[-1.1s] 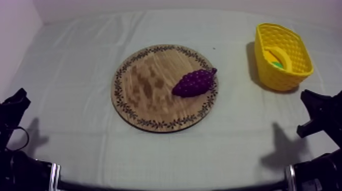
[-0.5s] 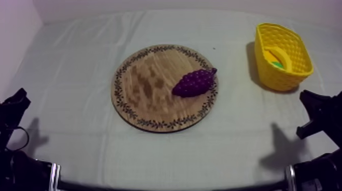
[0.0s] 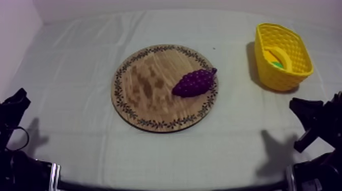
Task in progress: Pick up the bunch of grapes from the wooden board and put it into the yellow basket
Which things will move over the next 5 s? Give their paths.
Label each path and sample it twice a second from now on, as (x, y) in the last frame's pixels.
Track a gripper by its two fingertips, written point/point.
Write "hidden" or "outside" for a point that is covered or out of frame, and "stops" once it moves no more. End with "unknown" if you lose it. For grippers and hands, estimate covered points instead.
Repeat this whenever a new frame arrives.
purple bunch of grapes: (194, 83) (194, 83) (194, 83) (194, 83) (194, 83) (194, 83) (194, 83) (194, 83) (194, 83) (194, 84) (196, 71)
robot's right gripper: (295, 103)/(295, 103) (292, 81)/(292, 81) (259, 39)/(260, 38) (222, 15)/(223, 15) (225, 28)/(225, 27) (226, 41)/(223, 28) (222, 66)/(215, 30) (207, 82)/(203, 50) (198, 94)/(195, 65) (197, 97)/(196, 70) (199, 83)/(199, 64)

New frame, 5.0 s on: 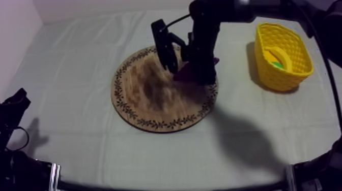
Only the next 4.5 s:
purple bunch of grapes: (196, 71) (189, 25) (221, 5) (270, 20) (296, 33) (286, 44) (276, 54) (274, 57) stops
robot's right gripper: (199, 83)/(199, 64) (196, 39)/(197, 16) (223, 19)/(231, 0) (275, 27)/(291, 20) (285, 41)/(301, 38) (274, 50)/(297, 46) (307, 39)/(315, 37) (313, 59)/(314, 58) (301, 93)/(301, 93) (305, 96)/(305, 96)

